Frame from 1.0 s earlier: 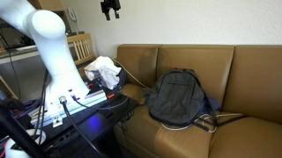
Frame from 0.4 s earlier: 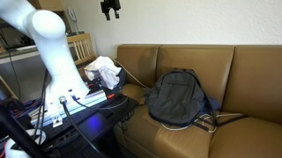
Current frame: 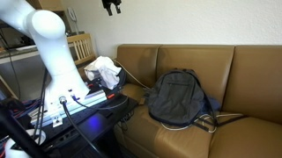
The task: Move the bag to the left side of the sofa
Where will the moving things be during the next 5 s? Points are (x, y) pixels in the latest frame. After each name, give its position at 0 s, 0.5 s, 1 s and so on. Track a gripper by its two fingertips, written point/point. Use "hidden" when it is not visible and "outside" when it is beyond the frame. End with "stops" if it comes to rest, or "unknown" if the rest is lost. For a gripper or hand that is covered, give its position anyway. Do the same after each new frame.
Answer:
gripper: (119, 12)/(111, 15) (118, 15)/(115, 16) (115, 16)/(113, 17) (123, 35)/(124, 35) (146, 38)/(149, 36) (150, 35)/(153, 33) (163, 49)/(166, 44) (160, 56)/(165, 53) (161, 59)/(164, 56) (171, 65)/(174, 62) (171, 68)/(176, 65)

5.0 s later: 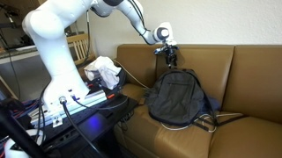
dark gray backpack: (177, 98) (177, 101) (177, 106) (176, 107) (178, 100) (183, 82) (181, 65) (168, 51) (153, 52) (140, 64) (129, 67)
gripper: (171, 68)/(176, 65) (174, 75)/(180, 72) (175, 80)/(181, 78) (176, 81)/(179, 81) (181, 71)/(181, 71) (184, 52)/(184, 52) (178, 36)/(178, 36) (163, 21)/(163, 21) (152, 21)/(152, 21) (130, 42)/(130, 42) (129, 45)/(129, 45)

